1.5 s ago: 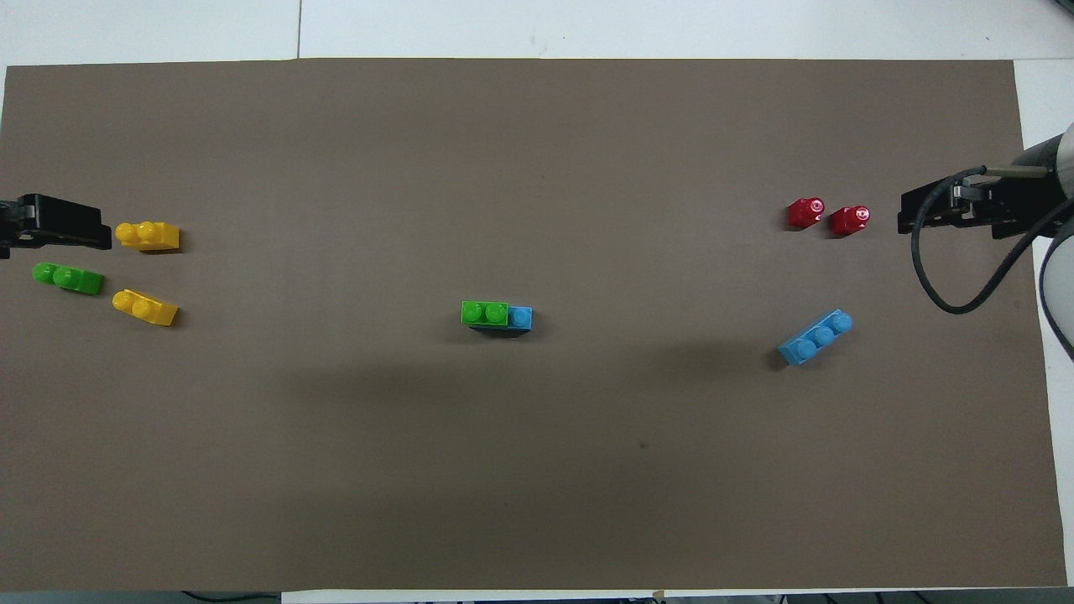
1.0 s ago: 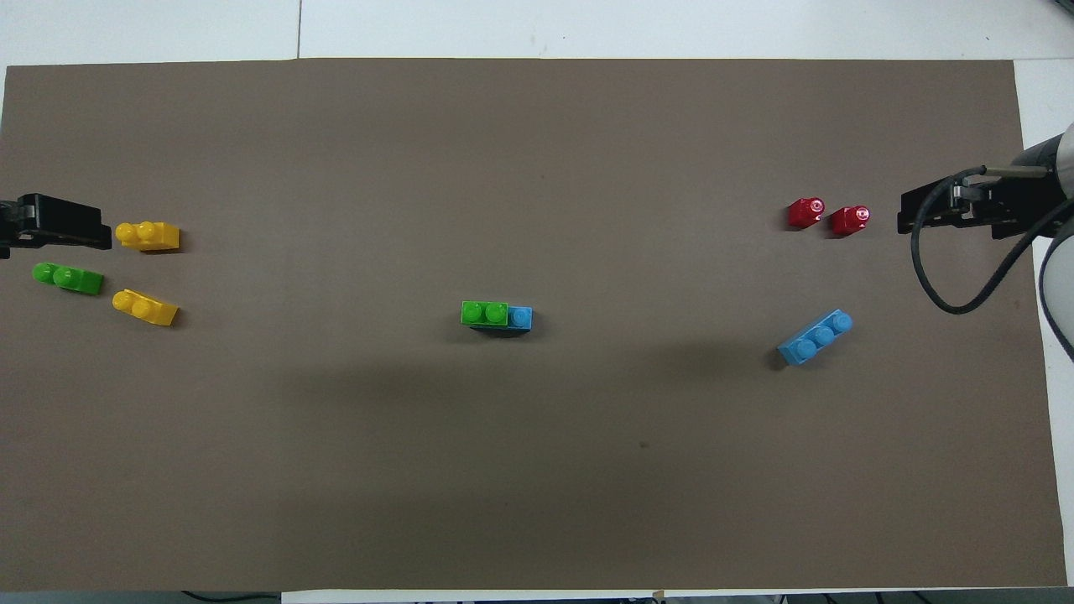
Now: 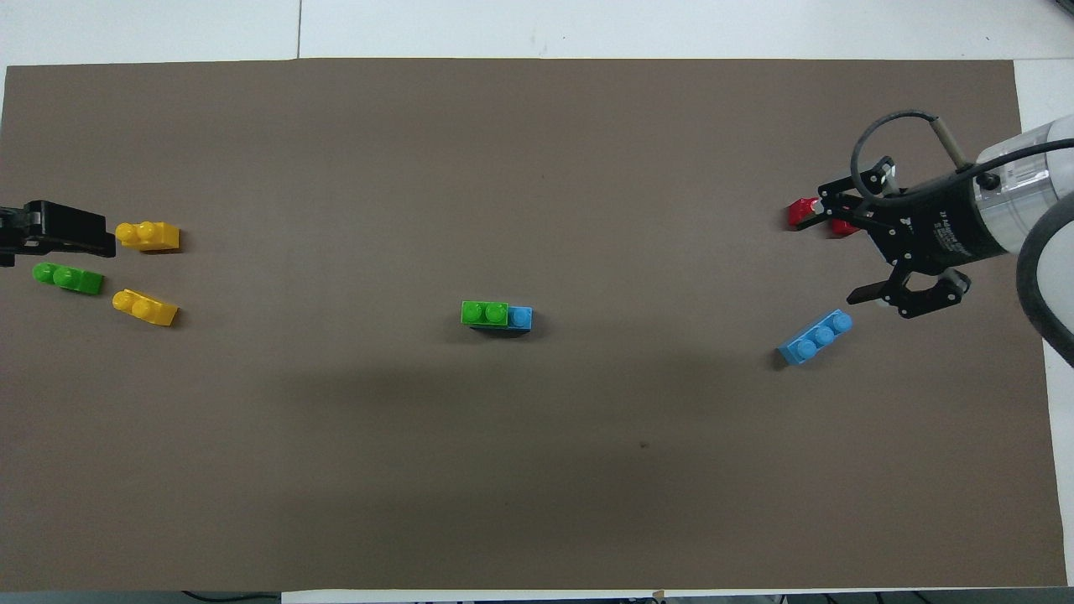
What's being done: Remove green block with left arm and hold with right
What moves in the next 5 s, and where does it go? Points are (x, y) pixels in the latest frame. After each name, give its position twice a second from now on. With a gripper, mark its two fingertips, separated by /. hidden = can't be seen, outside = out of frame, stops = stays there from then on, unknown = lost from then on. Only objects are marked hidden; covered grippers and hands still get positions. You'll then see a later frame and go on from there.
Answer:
robot's left gripper: (106, 250)/(11, 262) (170, 252)/(85, 297) (247, 264)/(190, 335) (314, 278)/(293, 359) (383, 302)/(375, 380) (416, 286)/(420, 355) (443, 293)/(451, 358) (450, 293)/(461, 357) (454, 292)/(467, 355) (463, 290)/(476, 352) (471, 283)/(484, 344)
robot's right gripper: (818, 306)/(779, 235) (723, 335)/(702, 263) (667, 325)/(655, 255) (615, 312)/(610, 246) (592, 319)/(588, 256) (565, 326)/(563, 265) (548, 327)/(547, 266) (530, 330)/(531, 271) (523, 332)/(524, 273) (521, 335)/(522, 277) (512, 333)/(512, 287)

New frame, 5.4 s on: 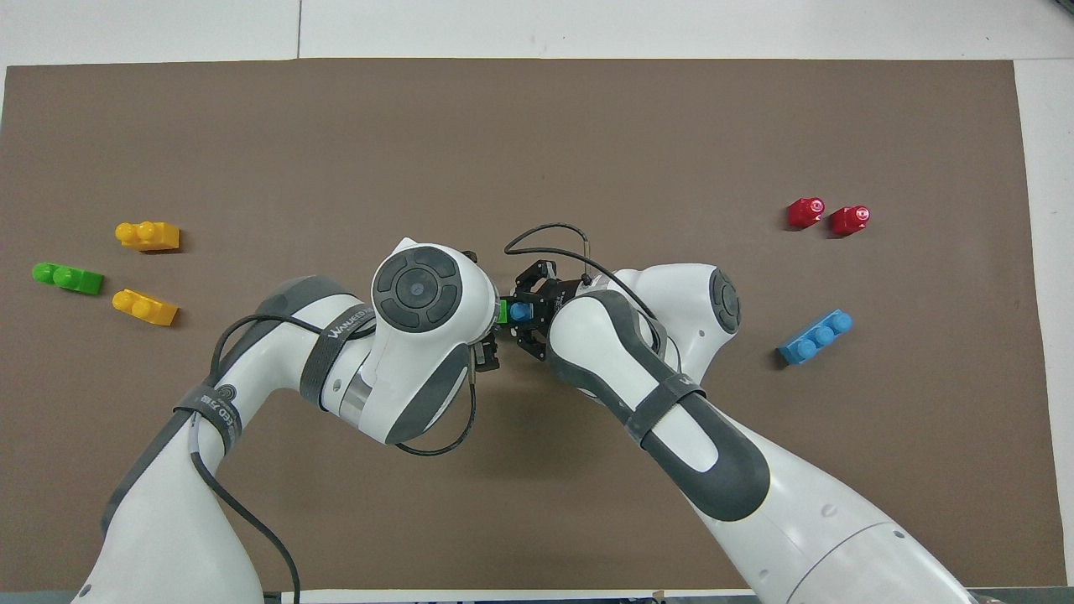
green block: (485, 312) (483, 313) (481, 314) (477, 314) (450, 312) (356, 293) (228, 271) (196, 256) (212, 248) stops
long blue block: (498, 314) (496, 315) (495, 315) (494, 315) (497, 309) (560, 277) (653, 256) (724, 252) (743, 262) stops
robot's left gripper: (472, 281)/(485, 341) (474, 283)/(487, 342) (477, 297)/(483, 329) (474, 301)/(477, 324) (455, 296)/(459, 320) (361, 282)/(359, 308) (220, 251)/(210, 275) (195, 236)/(184, 258) (217, 232)/(207, 252) (221, 228)/(210, 247) (211, 231)/(201, 251)
robot's right gripper: (509, 321)/(508, 300) (505, 323)/(504, 302) (505, 323)/(504, 301) (502, 323)/(501, 301) (505, 319)/(504, 298) (548, 290)/(547, 268) (664, 265)/(660, 243) (734, 262)/(730, 240) (756, 267)/(750, 246) (754, 278)/(748, 257) (756, 289)/(743, 243)

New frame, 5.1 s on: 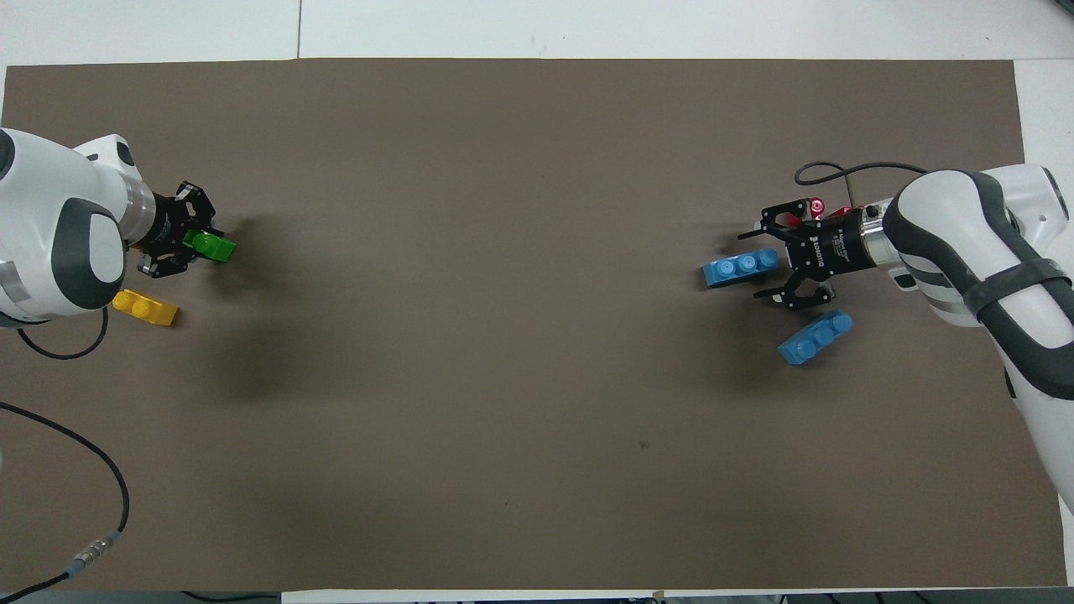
robot's left gripper: (212, 231)/(202, 251) (215, 223)/(196, 260) (188, 189)/(160, 244) (156, 163)/(123, 226) (156, 138)/(106, 200) (126, 172)/(47, 217) (106, 210)/(14, 248) (120, 236)/(23, 260) (119, 240)/(19, 255) stops
robot's right gripper: (758, 290)/(744, 239) (775, 272)/(756, 211) (807, 258)/(770, 202) (867, 238)/(809, 200) (905, 220)/(835, 203) (946, 244)/(867, 244) (977, 246)/(891, 251) (968, 248)/(883, 245) (970, 248)/(885, 244) (975, 255)/(888, 251) (976, 255)/(889, 252)

